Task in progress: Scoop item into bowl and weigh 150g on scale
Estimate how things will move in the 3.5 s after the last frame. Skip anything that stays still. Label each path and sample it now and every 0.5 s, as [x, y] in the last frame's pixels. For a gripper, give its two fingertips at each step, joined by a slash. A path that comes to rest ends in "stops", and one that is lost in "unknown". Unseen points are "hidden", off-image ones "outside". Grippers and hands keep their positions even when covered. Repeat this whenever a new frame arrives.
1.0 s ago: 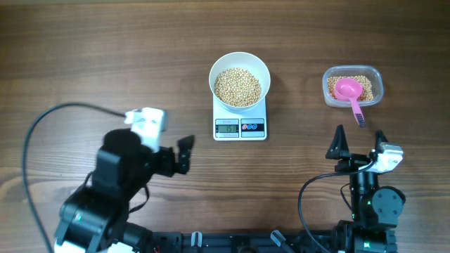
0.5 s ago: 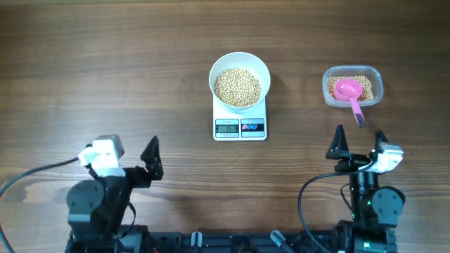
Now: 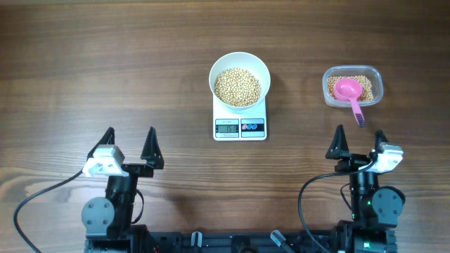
robot's left gripper: [113, 128]/[152, 128] [112, 127]/[151, 127] [118, 135]/[154, 133] [117, 134]/[155, 134] stops

